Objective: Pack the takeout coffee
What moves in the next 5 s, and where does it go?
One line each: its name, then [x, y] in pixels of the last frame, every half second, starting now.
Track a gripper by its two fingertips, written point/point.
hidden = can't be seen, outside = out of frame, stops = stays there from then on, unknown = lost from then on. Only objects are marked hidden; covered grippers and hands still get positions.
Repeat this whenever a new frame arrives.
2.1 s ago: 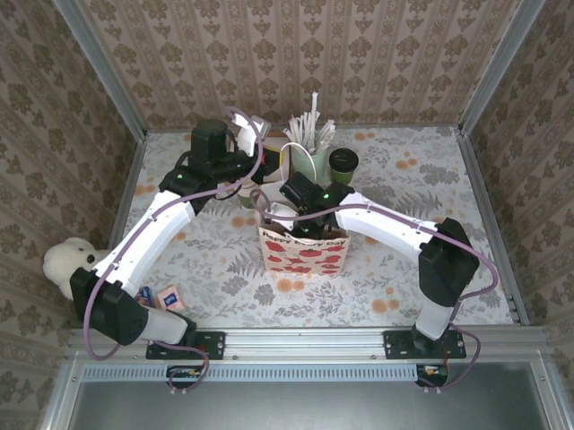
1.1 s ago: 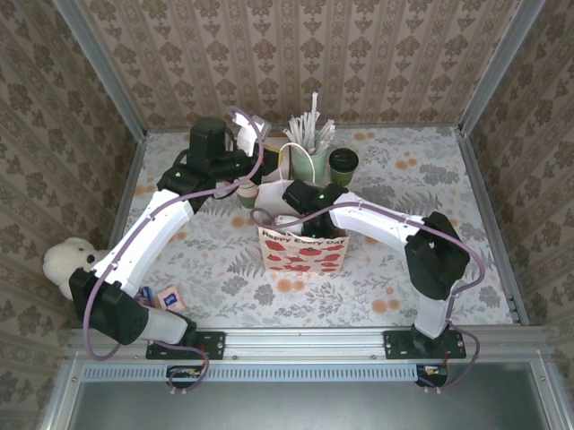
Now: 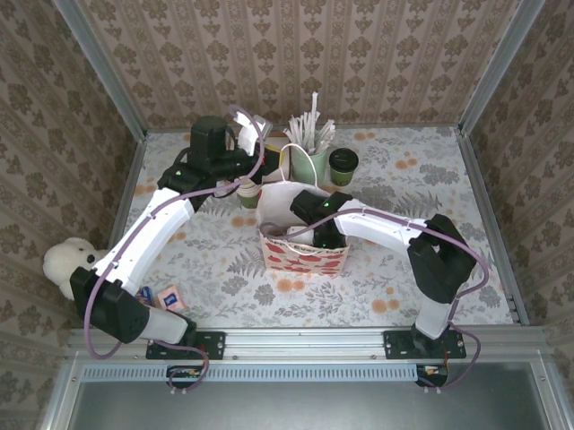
red and cream paper bag: [302, 228] [300, 229] [298, 229] [297, 228] [298, 228] [299, 229] [305, 228] [302, 226] [303, 225] [301, 222] [300, 216]
robot's left gripper: [282, 155]/[282, 155] [283, 156]/[283, 156] [283, 156]/[283, 156] [283, 156]/[283, 156] [283, 156]/[283, 156] [284, 156]/[284, 156] [284, 157]/[284, 157] [285, 158]/[285, 158] [287, 157]/[287, 157] [289, 155]/[289, 155] [290, 145]/[293, 147]
robot's right gripper: [318, 261]/[319, 256] [310, 257]/[312, 251] [303, 263]/[304, 257] [300, 255]/[301, 248] [300, 257]/[304, 244] [287, 234]/[298, 208] [315, 202]/[338, 170] [325, 191]/[345, 167] [310, 186]/[323, 165] [306, 191]/[311, 178] [311, 183]/[312, 182]

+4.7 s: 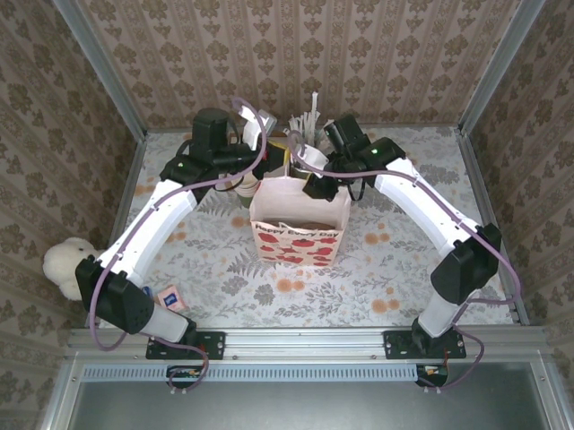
red and cream paper bag: [300, 220] [300, 213] [300, 213] [303, 214] [314, 221] [310, 226] [307, 226] [304, 226] stops
brown cardboard cup carrier: [300, 235] [299, 222] [300, 224] [303, 226] [312, 231] [310, 236] [305, 234] [301, 231] stops
robot's left gripper: [289, 153]/[289, 153] [281, 137]/[295, 149] [246, 133]/[274, 144] [241, 136]/[270, 145] [241, 140]/[270, 148] [242, 146]/[271, 153] [250, 154]/[277, 160] [272, 164]/[295, 175] [298, 162]/[316, 174] [302, 156]/[317, 166] [287, 156]/[306, 165]
robot's right gripper: [305, 190]/[306, 186] [317, 188]/[319, 187] [322, 196]/[326, 194] [329, 192]/[330, 191] [342, 206]/[343, 206] [325, 202]/[327, 202] [320, 199]/[346, 194] [364, 157]/[398, 159] [360, 157]/[388, 168] [340, 155]/[363, 165] [332, 152]/[355, 160]

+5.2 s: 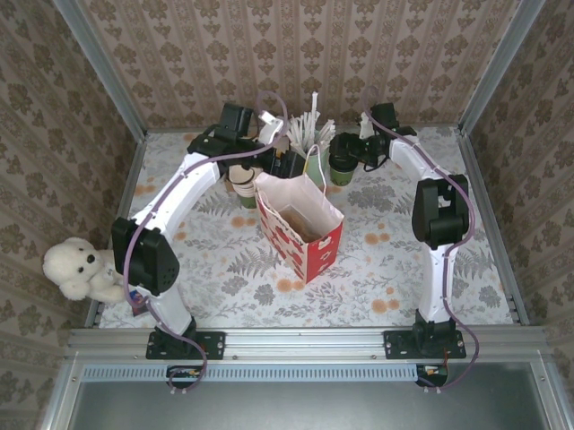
green coffee cup with black lid: [343, 168] [347, 176] [351, 185] [358, 199] [357, 198] [360, 201] [369, 228] [371, 251] [373, 258] stops
robot's left gripper: [286, 159]/[306, 167] [279, 158]/[300, 167] [261, 161]/[284, 169] [236, 181]/[263, 179] [236, 187]/[263, 183] [239, 184]/[267, 183] [234, 179]/[261, 184] [236, 180]/[262, 189] [234, 185]/[260, 195] [234, 185]/[260, 195] [229, 184]/[256, 193]
robot's right gripper: [331, 151]/[354, 159] [330, 156]/[353, 163] [336, 165]/[358, 171] [347, 193]/[371, 199] [344, 187]/[367, 193] [346, 185]/[369, 191] [359, 220]/[384, 228] [360, 243]/[386, 253] [362, 250]/[388, 259] [360, 247]/[391, 257] [360, 246]/[395, 250]

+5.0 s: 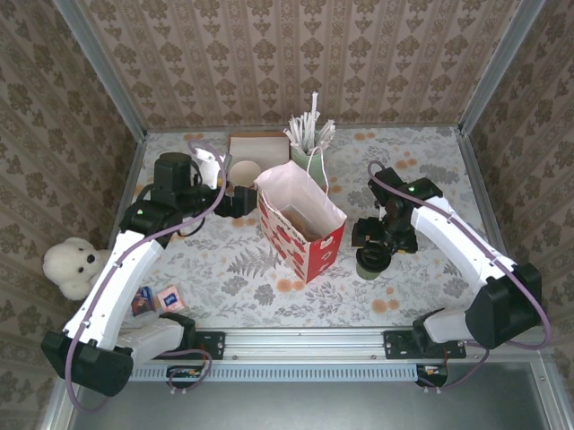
green coffee cup with black lid: [372, 261] [372, 261] [372, 261] [372, 261] [373, 260] [374, 260] [372, 260] [371, 260] [375, 252] [380, 238] [373, 228]
robot's left gripper: [229, 184]/[256, 193] [227, 188]/[255, 197] [227, 189]/[255, 198] [227, 190]/[255, 198] [227, 190]/[255, 198] [227, 190]/[255, 198] [227, 191]/[255, 199] [227, 191]/[255, 199] [227, 191]/[255, 199] [214, 184]/[244, 190] [219, 159]/[249, 159]
robot's right gripper: [361, 246]/[395, 250] [357, 251]/[393, 256] [356, 253]/[392, 257] [357, 256]/[392, 260] [359, 259]/[393, 263] [358, 257]/[393, 263] [355, 255]/[390, 262] [356, 254]/[390, 261] [358, 255]/[389, 261] [363, 242]/[393, 245] [370, 211]/[403, 211]

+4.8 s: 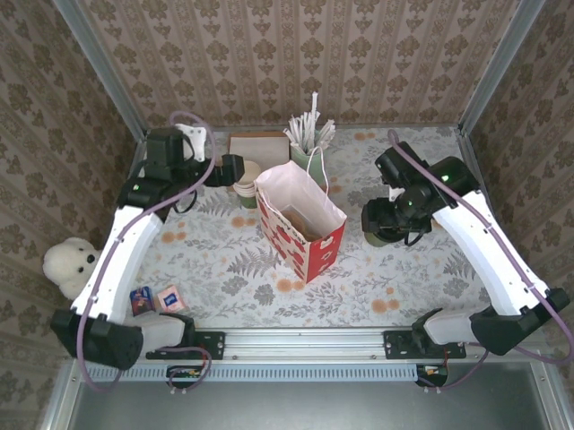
green coffee cup with black lid: [384, 230] [356, 224] [328, 217] [305, 212] [304, 213] [305, 216] [307, 217] [307, 220] [306, 225] [304, 231] [306, 235]
robot's left gripper: [208, 161]/[240, 163] [217, 156]/[248, 153] [233, 161]/[263, 159] [225, 163]/[256, 160] [224, 174]/[255, 170] [240, 191]/[260, 191] [250, 201]/[262, 202] [255, 205]/[255, 205] [244, 212]/[244, 212] [242, 208]/[243, 208] [246, 203]/[246, 203]
robot's right gripper: [371, 226]/[404, 226] [361, 201]/[394, 199] [332, 210]/[364, 203] [292, 212]/[322, 203] [288, 213]/[318, 203] [290, 218]/[320, 208] [292, 217]/[322, 206] [292, 219]/[321, 208] [295, 223]/[324, 213] [294, 232]/[323, 221] [302, 239]/[331, 229]

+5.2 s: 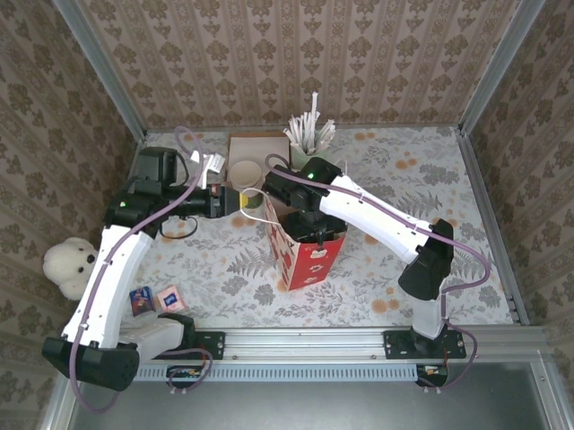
green coffee cup with black lid: [308, 236] [299, 239] [296, 241] [294, 242] stops
robot's left gripper: [246, 200]/[247, 200] [215, 166]/[233, 169] [256, 156]/[270, 173] [273, 172]/[278, 185] [278, 177]/[278, 177] [276, 176]/[276, 176] [268, 173]/[268, 173] stops
robot's right gripper: [302, 240]/[331, 232] [289, 239]/[318, 231] [285, 238]/[314, 230] [281, 240]/[310, 232] [282, 243]/[311, 236] [286, 252]/[314, 244] [286, 259]/[314, 251] [287, 261]/[314, 253] [287, 260]/[315, 251] stops

